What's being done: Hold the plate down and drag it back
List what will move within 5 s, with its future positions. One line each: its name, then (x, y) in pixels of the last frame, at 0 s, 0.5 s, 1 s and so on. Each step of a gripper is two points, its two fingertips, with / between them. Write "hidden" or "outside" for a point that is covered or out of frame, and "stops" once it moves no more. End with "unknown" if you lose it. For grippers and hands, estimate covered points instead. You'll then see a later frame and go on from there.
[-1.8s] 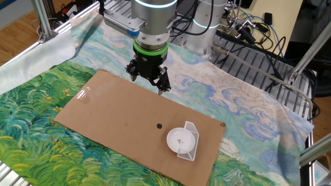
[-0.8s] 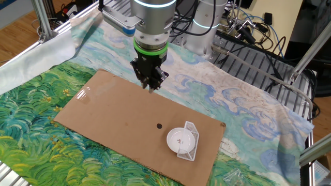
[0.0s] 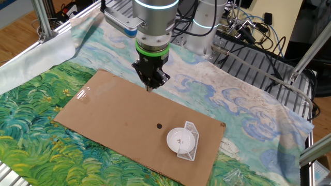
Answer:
gripper: (150, 89)/(150, 89) (152, 95)/(152, 95) (156, 103)/(156, 103) (161, 109)/(161, 109) (162, 110)/(162, 110) (164, 111)/(164, 111) (164, 110)/(164, 110) (166, 112)/(166, 112) (166, 116)/(166, 116) stops

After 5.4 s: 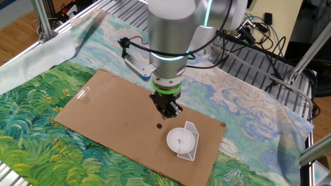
gripper: (166, 117)/(166, 117) (170, 122)/(170, 122) (175, 126)/(175, 126) (175, 131)/(175, 131) (175, 135)/(175, 135) (175, 137)/(175, 137) stops

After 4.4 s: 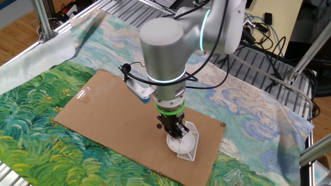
small white plate: (180, 141) (180, 141) (180, 140) (179, 140) (175, 139) (172, 138) (169, 137) (166, 136) (162, 135) (158, 133) (155, 132)
gripper: (176, 138)/(176, 138) (175, 138)/(175, 138) (174, 138)/(174, 138) (171, 137)/(171, 137) (167, 136)/(167, 136) (163, 134)/(163, 134) (161, 133)/(161, 133) (158, 131)/(158, 131) (154, 129)/(154, 129) (151, 128)/(151, 128) (148, 126)/(148, 126)

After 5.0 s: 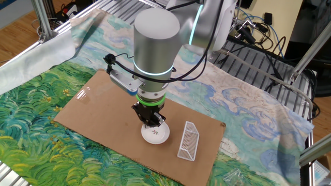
small white plate: (155, 132) (152, 129) (149, 126) (148, 127) (149, 128) (149, 129) (149, 129) (149, 128) stops
gripper: (148, 126)/(148, 126) (144, 125)/(144, 125) (141, 123)/(141, 123) (141, 123)/(141, 123) (147, 125)/(147, 125) (149, 126)/(149, 126) (149, 125)/(149, 125) (147, 125)/(147, 125) (145, 123)/(145, 123) stops

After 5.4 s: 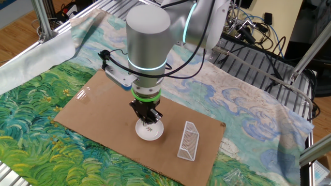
small white plate: (149, 129) (149, 129) (149, 129) (149, 128) (149, 128) (148, 127) (146, 125) (145, 123) stops
gripper: (146, 123)/(146, 123) (150, 125)/(150, 125) (152, 127)/(151, 127) (155, 130)/(148, 124) (156, 131)/(146, 122) (155, 130)/(143, 120) (152, 129)/(141, 119) (150, 127)/(139, 118) stops

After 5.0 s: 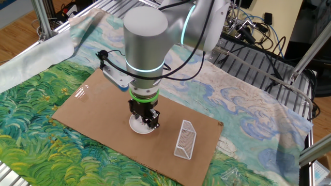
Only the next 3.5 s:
gripper: (149, 127)/(138, 118) (147, 126)/(139, 119) (147, 124)/(142, 120) (146, 123)/(142, 120) (147, 122)/(145, 120) (149, 116)/(145, 113) (147, 115)/(142, 112) (140, 113)/(140, 113)

